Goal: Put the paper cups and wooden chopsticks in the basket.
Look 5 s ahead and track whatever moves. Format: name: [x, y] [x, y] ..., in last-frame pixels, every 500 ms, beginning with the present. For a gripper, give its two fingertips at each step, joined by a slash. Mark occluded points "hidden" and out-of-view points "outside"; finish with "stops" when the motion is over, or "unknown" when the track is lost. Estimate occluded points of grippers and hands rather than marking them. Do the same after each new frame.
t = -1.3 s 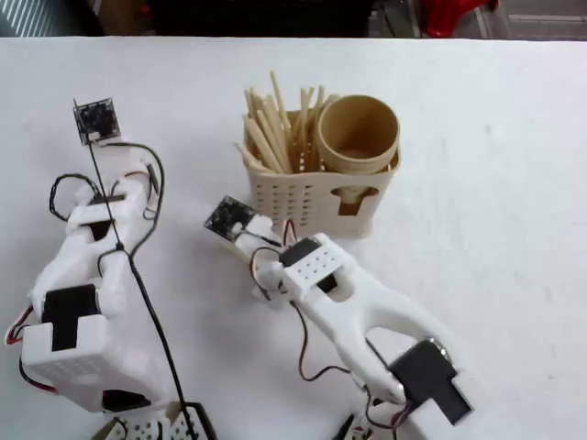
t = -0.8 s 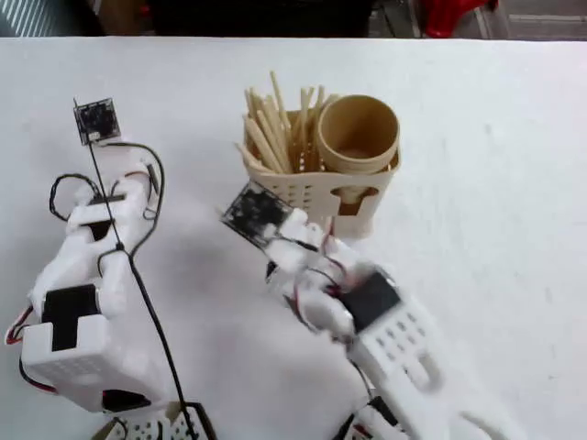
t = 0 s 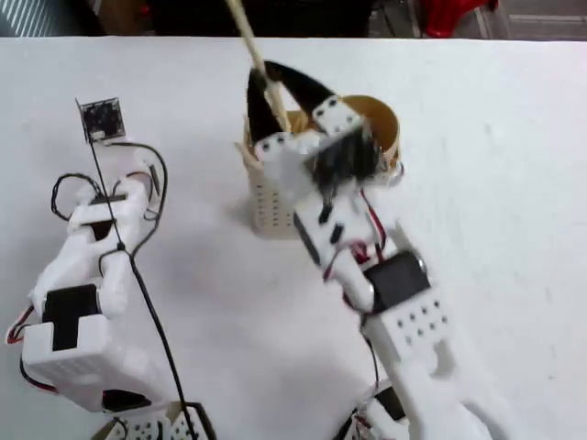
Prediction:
wooden chopstick: [257, 60] [289, 54] [289, 140] stops
left gripper: [142, 178]/[151, 175] [142, 178]/[151, 175] [142, 178]/[151, 175] [136, 172]/[146, 170] [116, 171]/[126, 168] [103, 199]/[113, 196] [113, 244]/[123, 243] [138, 282]/[147, 283] [152, 301]/[162, 303] stops
right gripper: [255, 68]/[266, 61] [284, 66]/[294, 63] [284, 67]/[317, 54] [299, 140]/[307, 138] [334, 234]/[342, 232] [361, 264]/[368, 261] [372, 286]/[379, 282] [393, 304]/[400, 302] [406, 311]/[413, 309] stops

